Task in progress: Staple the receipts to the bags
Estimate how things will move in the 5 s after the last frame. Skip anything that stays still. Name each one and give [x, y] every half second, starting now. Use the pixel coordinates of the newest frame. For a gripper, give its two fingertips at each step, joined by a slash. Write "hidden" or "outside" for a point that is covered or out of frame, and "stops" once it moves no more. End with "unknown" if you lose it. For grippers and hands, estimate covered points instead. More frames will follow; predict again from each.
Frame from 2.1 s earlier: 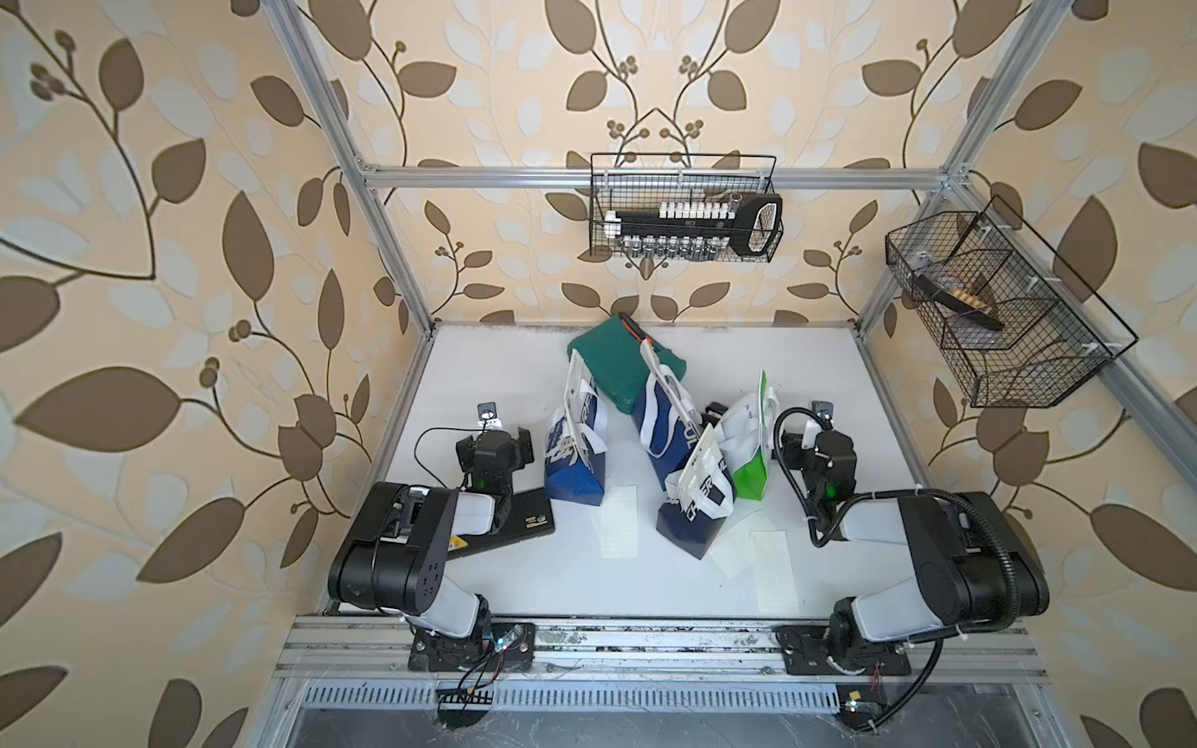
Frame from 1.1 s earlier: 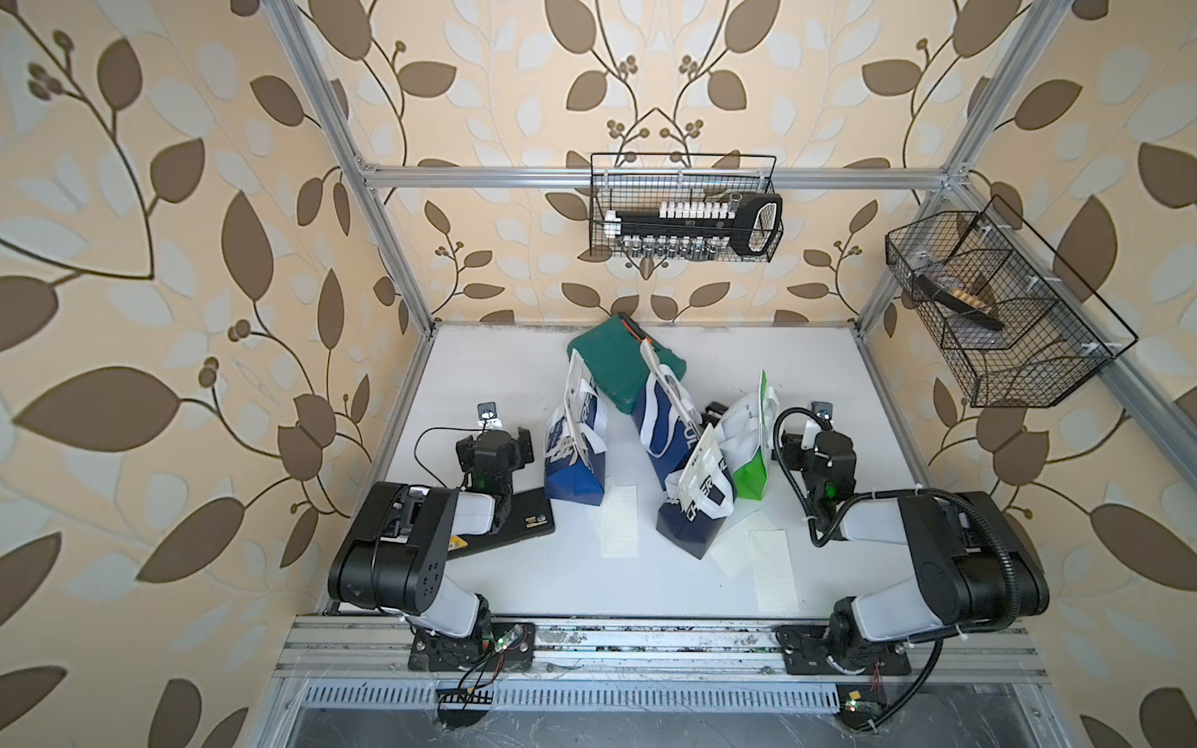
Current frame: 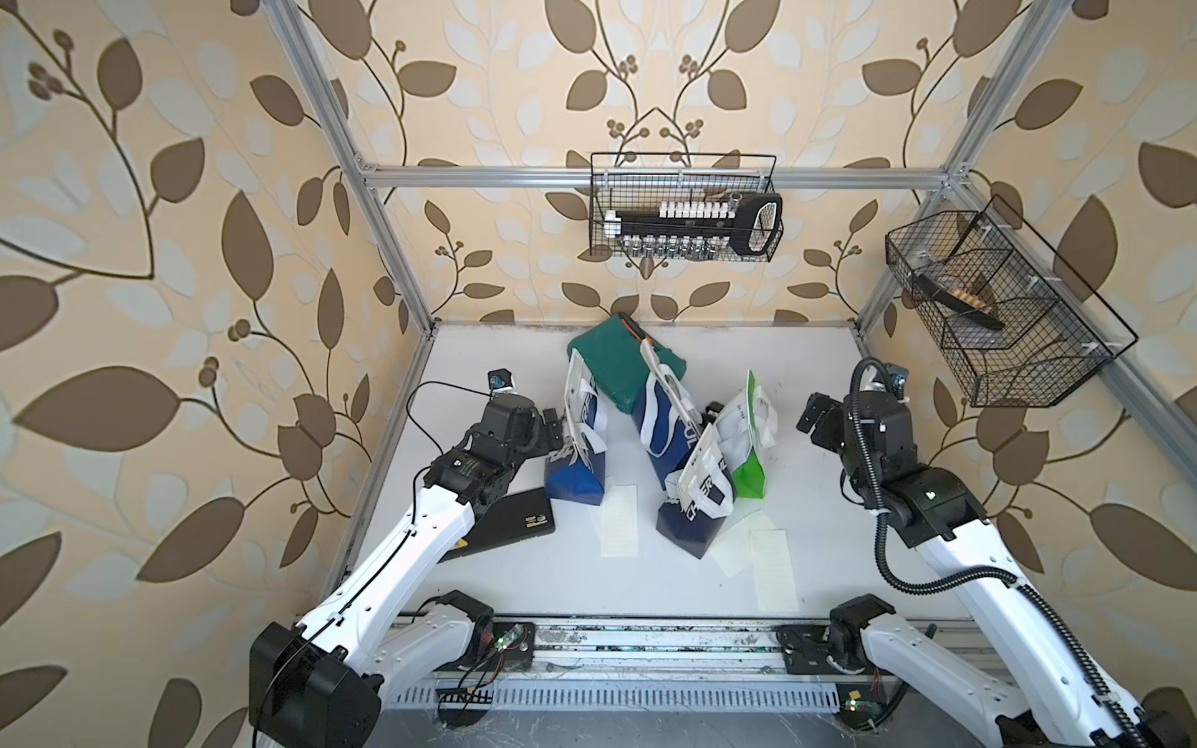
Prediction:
white paper receipt: [772, 570] [772, 570] [772, 570] [772, 570] [756, 562] [762, 529] [770, 464] [767, 405] [723, 411] [695, 421] [685, 418]
robot's left gripper: [501, 429]/[551, 419] [495, 378]/[550, 365] [524, 379]/[578, 368] [529, 382]/[582, 369] [529, 382]/[582, 369] [544, 386]/[596, 376] [584, 377]/[633, 380] [633, 376]/[672, 384] [648, 355]/[675, 367] [661, 371]/[679, 384] [671, 386]/[678, 392]
robot's right gripper: [812, 400]/[866, 422] [777, 495]/[826, 513] [754, 524]/[802, 540] [747, 537]/[789, 546] [767, 545]/[768, 545] [785, 499]/[786, 500] [773, 451]/[773, 451] [797, 414]/[798, 414] [732, 381]/[732, 381] [713, 387]/[713, 387] [703, 380]/[703, 380]

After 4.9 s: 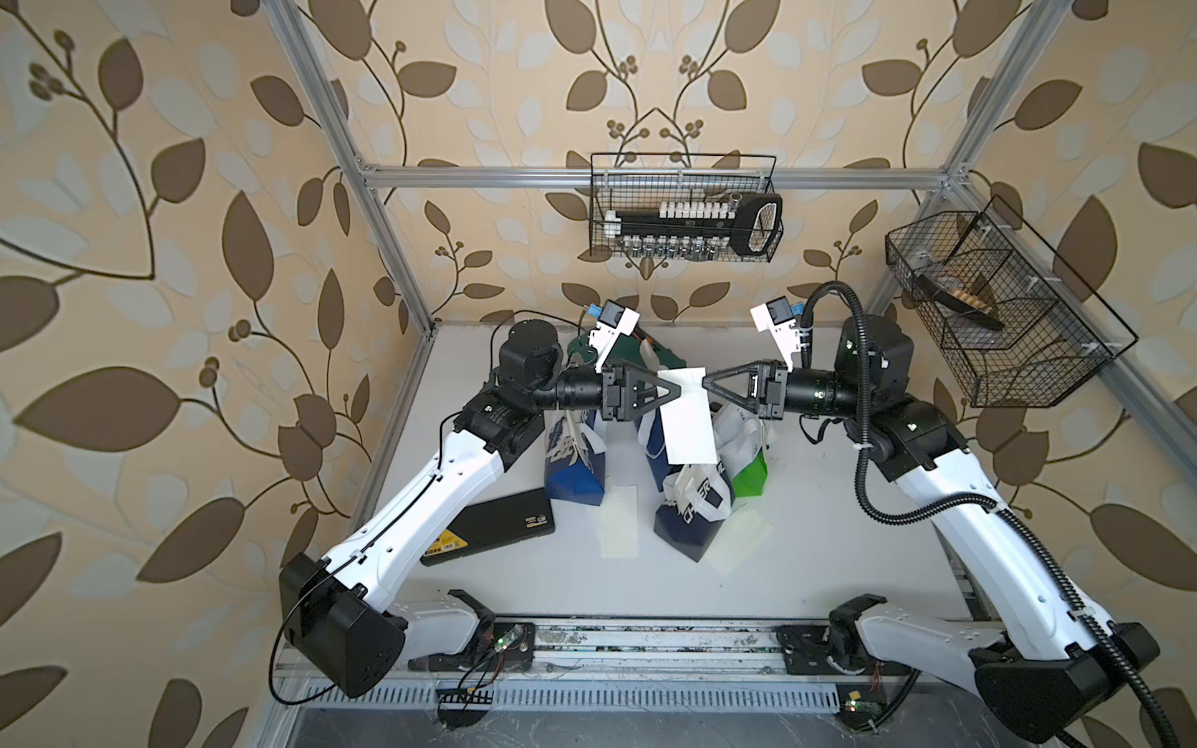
white paper receipt: [686, 415] [681, 424] [704, 479] [681, 459] [658, 439] [648, 431] [646, 457] [666, 513] [695, 533] [710, 529] [710, 524]
white paper receipt: [735, 540] [735, 540] [736, 541] [743, 548] [750, 556] [758, 563] stops
navy and cream bag: [694, 497] [694, 497] [694, 498] [702, 503] [709, 508] stops
robot's left gripper: [671, 383]/[680, 391] [677, 392]/[677, 392] [698, 442]/[699, 443] [621, 409]/[622, 410] [638, 406]/[640, 406] [646, 406]/[647, 406] [644, 427]/[646, 428] [681, 490]/[682, 491] [706, 504]/[707, 505] [729, 507]/[730, 508] [719, 495]/[720, 496]
robot's right gripper: [703, 381]/[703, 381] [701, 388]/[701, 388] [711, 390]/[732, 384] [701, 431]/[729, 422] [689, 439]/[715, 430] [708, 435]/[711, 435] [722, 436]/[753, 407] [702, 441]/[729, 415] [715, 418]/[751, 400] [723, 420]/[761, 404] [724, 427]/[761, 411]

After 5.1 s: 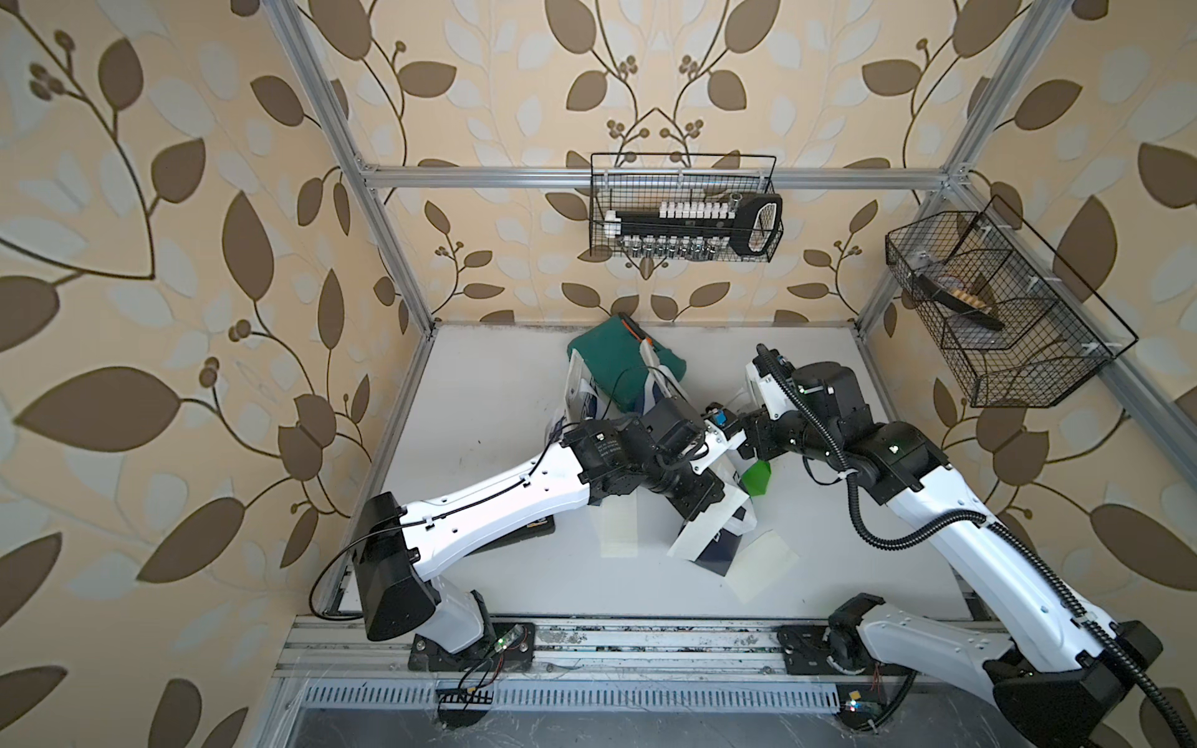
white paper receipt: [709, 524] [710, 472] [712, 426] [713, 407] [678, 388] [687, 431] [703, 448] [718, 463] [721, 472] stops
navy and cream bag: [714, 514] [706, 498] [700, 486] [705, 493] stops
robot's left gripper: [720, 497]/[721, 497] [717, 468]/[718, 469] [717, 394]/[718, 395] [719, 379]/[720, 379] [679, 362]/[680, 362] [688, 397]/[689, 398] [676, 383]/[693, 402] [665, 390]/[687, 412] [678, 423]/[701, 443] [678, 427]/[700, 444] [682, 438]/[700, 453]
robot's right gripper: [723, 426]/[761, 411] [735, 416]/[776, 404] [740, 412]/[783, 400] [750, 401]/[792, 390] [717, 427]/[736, 396] [707, 406]/[710, 396] [711, 410]/[711, 409] [725, 452]/[726, 452] [721, 442]/[722, 441] [718, 454]/[719, 453] [714, 451]/[715, 451]

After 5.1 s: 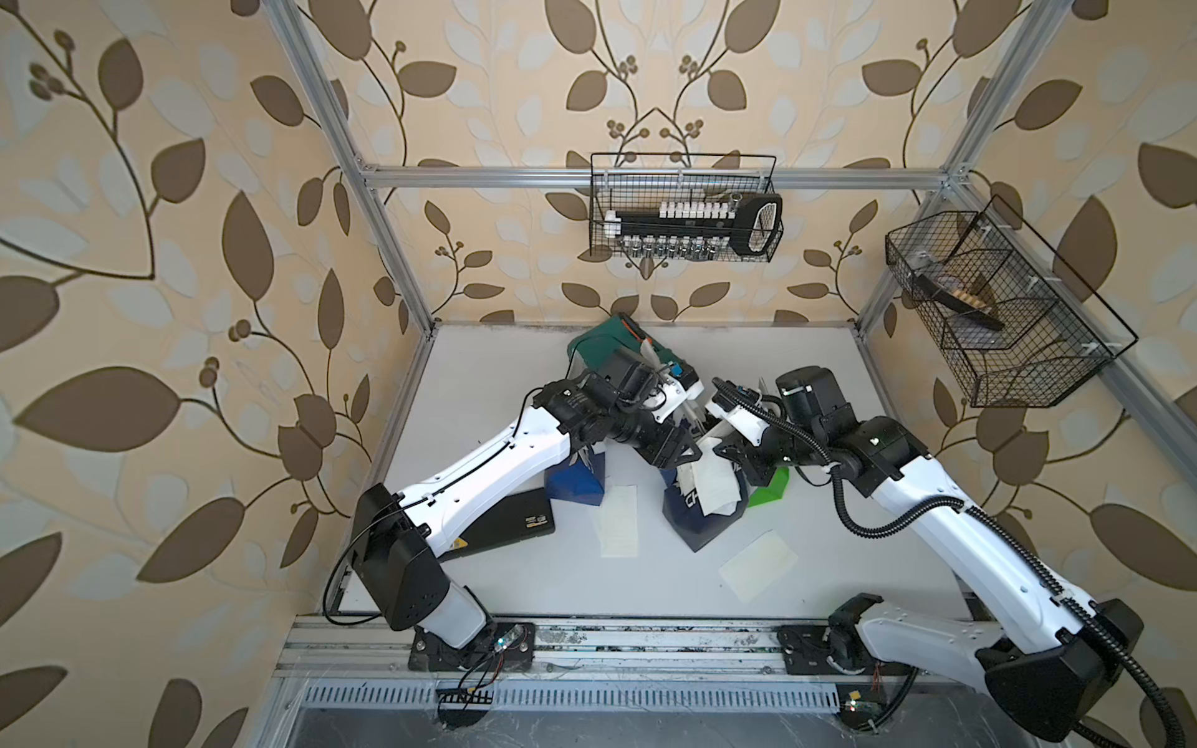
white paper receipt: [713, 477] [711, 475] [707, 463] [705, 457] [703, 456] [693, 465] stops
green and white bag: [757, 453] [757, 453] [759, 454] [759, 452] [771, 442] [809, 428] stops
robot's left gripper: [681, 441]/[700, 457] [688, 450]/[697, 458] [689, 449]/[690, 450] [685, 441]/[686, 442] [682, 438]/[683, 439] [672, 445]/[673, 447] stops
robot's right gripper: [714, 451]/[715, 450] [712, 450]/[713, 449] [712, 442]/[718, 433] [738, 398]/[769, 383] [769, 391]/[770, 391] [857, 371]/[859, 371] [831, 369]/[868, 376] [770, 315]/[803, 317] [702, 379]/[727, 385] [681, 394]/[706, 401] [687, 409]/[710, 417]

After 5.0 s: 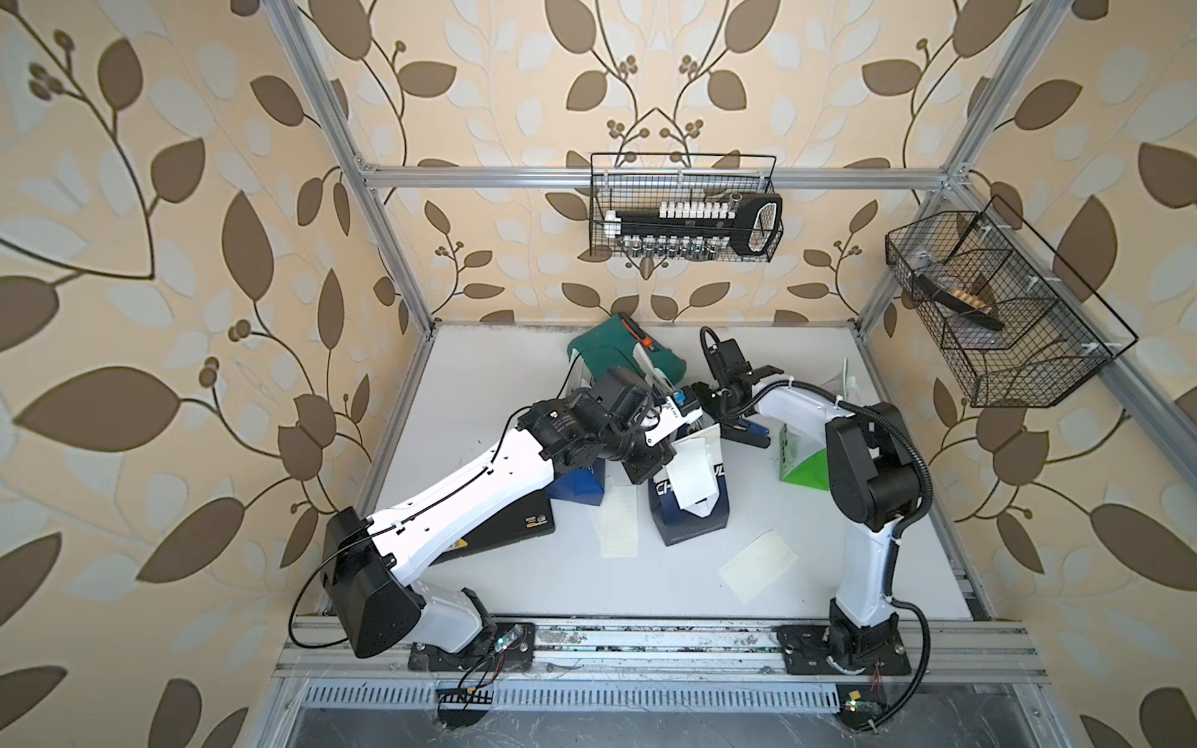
white paper receipt: [690, 471] [692, 473] [693, 474] [694, 475] [694, 475] [691, 477] [691, 481] [707, 481] [716, 484] [721, 487] [726, 493]
navy and cream bag: [688, 484] [688, 486] [692, 487] [694, 488] [694, 488] [690, 488] [689, 489] [709, 491] [718, 495] [723, 498] [731, 504]
blue bag with white handles: [666, 417] [668, 417] [686, 414] [701, 411] stops
blue and black stapler: [737, 430] [740, 441] [748, 453] [753, 456] [751, 456] [759, 422] [751, 358] [716, 376] [708, 386] [711, 385] [716, 393]
robot's left gripper: [671, 452]/[672, 453] [672, 453]/[673, 454] [673, 452]/[674, 453] [674, 452]/[675, 453] [674, 451]/[675, 453] [671, 459]/[672, 460] [675, 463]/[675, 465] [679, 453]/[680, 455] [687, 454]/[688, 455] [695, 458]/[695, 459] [700, 460]/[700, 460]
robot's right gripper: [687, 409]/[710, 417] [704, 433]/[730, 442] [745, 455]/[772, 464] [753, 461]/[769, 468] [758, 461]/[765, 464] [767, 435]/[770, 436] [738, 357]/[739, 357] [711, 385]/[711, 383] stops

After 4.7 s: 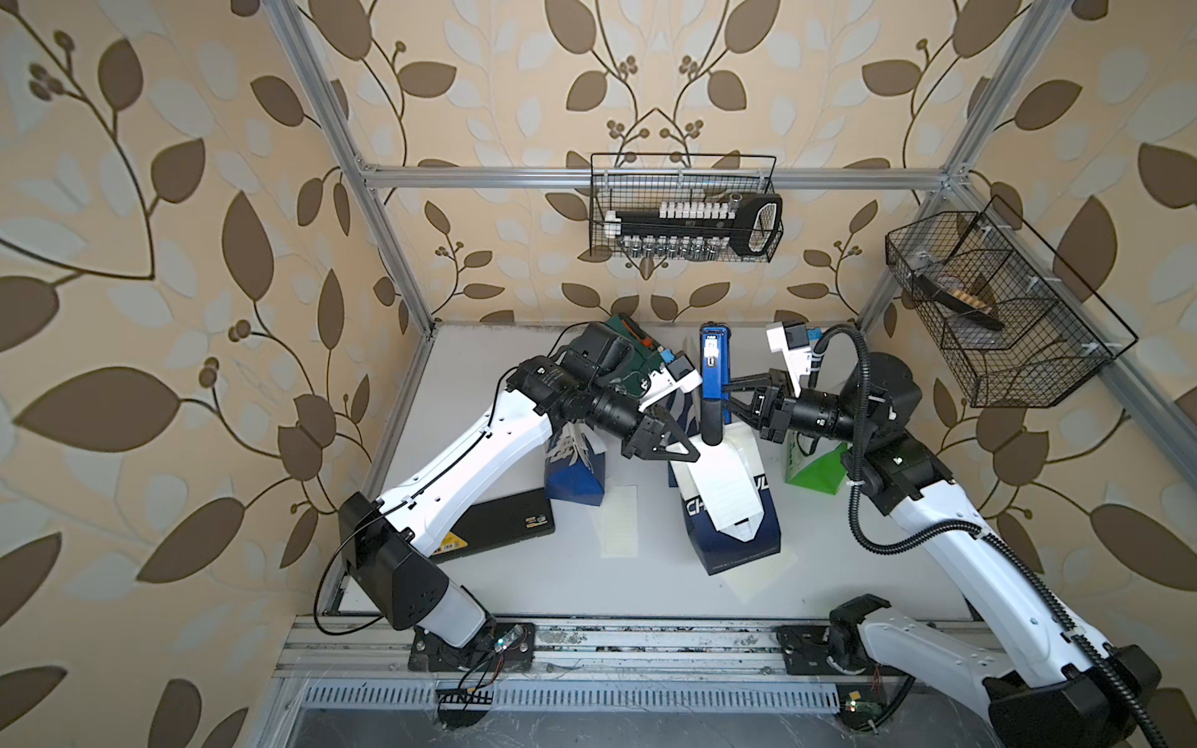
white paper receipt: [724, 488] [729, 497] [734, 493] [740, 486] [742, 486] [744, 488] [741, 484] [736, 478] [731, 473] [738, 474] [744, 475]
navy and cream bag: [726, 499] [735, 509] [741, 506] [749, 496] [749, 502] [747, 512] [741, 507] [734, 497] [728, 488] [738, 482] [746, 481]
blue and black stapler: [714, 383] [718, 402] [720, 400] [725, 376] [720, 377] [712, 385] [712, 391] [714, 397] [716, 402] [720, 417] [724, 428]
robot's right gripper: [708, 391]/[708, 390] [715, 404]/[715, 402] [717, 412]/[717, 410] [719, 384]/[719, 382] [717, 380]/[717, 378] [710, 389]/[711, 386] [710, 391]/[710, 388] [712, 404]/[712, 401] [710, 408]/[710, 405] [709, 422]/[723, 389] [720, 422]/[737, 378]

